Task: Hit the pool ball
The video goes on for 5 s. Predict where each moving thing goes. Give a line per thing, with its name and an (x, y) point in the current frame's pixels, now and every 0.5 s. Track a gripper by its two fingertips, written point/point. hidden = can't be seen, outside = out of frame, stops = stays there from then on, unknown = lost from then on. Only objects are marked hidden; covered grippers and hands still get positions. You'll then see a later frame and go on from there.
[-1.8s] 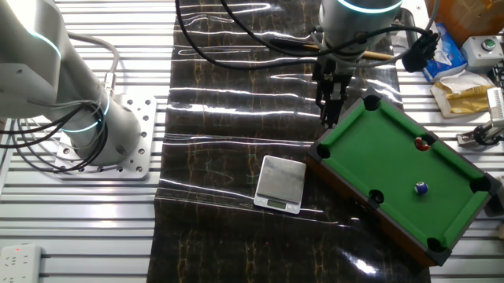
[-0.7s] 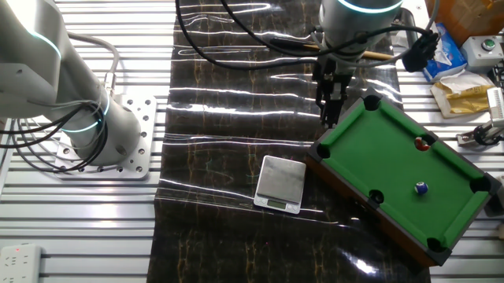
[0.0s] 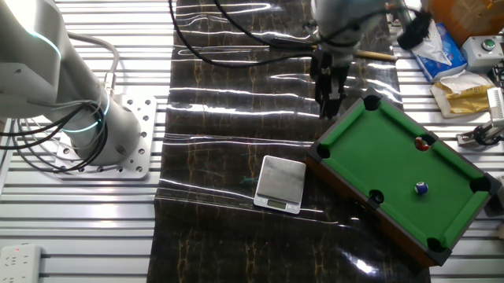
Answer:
gripper: (318, 87)/(324, 119) (320, 101)/(323, 111) (323, 104)/(323, 104) (336, 100)/(336, 100) (333, 96)/(333, 96) (338, 81)/(338, 81) stops

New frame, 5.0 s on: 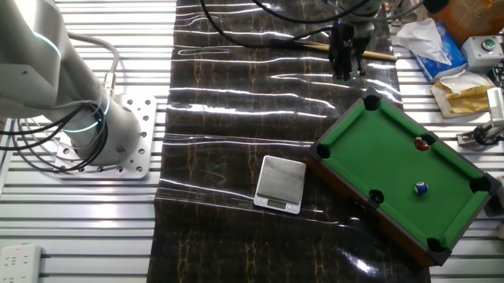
gripper: (337, 81)/(337, 81) (338, 81)/(338, 81) (338, 80)/(338, 80) (336, 80)/(336, 80) (332, 80)/(332, 80) (332, 77)/(332, 77) (332, 50)/(332, 50) (333, 21)/(333, 25) (327, 26)/(326, 31) (325, 33)/(324, 42) (323, 38)/(322, 49)

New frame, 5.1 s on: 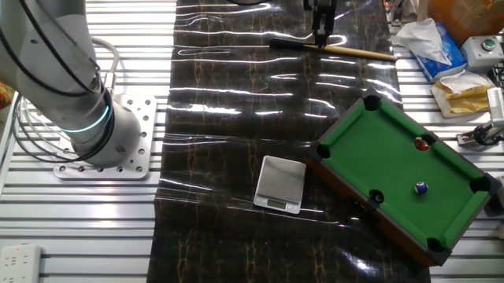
wooden pool cue with black handle: (332, 50) (332, 50) (333, 50) (332, 35) (331, 21) (328, 18) (324, 21) (320, 24) (321, 38) (324, 54) (327, 67)
gripper: (323, 39)/(321, 50) (322, 43)/(320, 54) (321, 46)/(321, 50) (324, 30)/(324, 34) (321, 13)/(320, 17) (314, 19)/(313, 23) (305, 21)/(304, 26) (305, 22)/(303, 27) (310, 36)/(308, 41) (312, 52)/(311, 56) (314, 65)/(313, 69)

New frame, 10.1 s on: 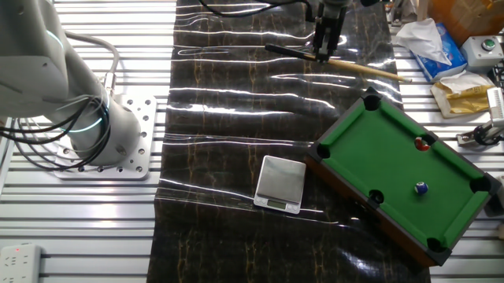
wooden pool cue with black handle: (337, 63) (339, 58) (339, 59) (337, 61) (333, 68) (331, 89) (331, 92) stops

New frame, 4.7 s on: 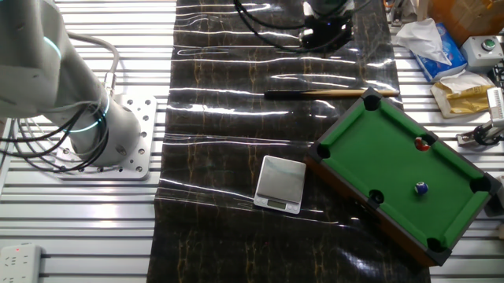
gripper: (323, 58)/(323, 58) (325, 57)/(325, 57) (326, 56)/(326, 56) (328, 56)/(328, 56) (331, 56)/(331, 56) (333, 55)/(333, 55) stops

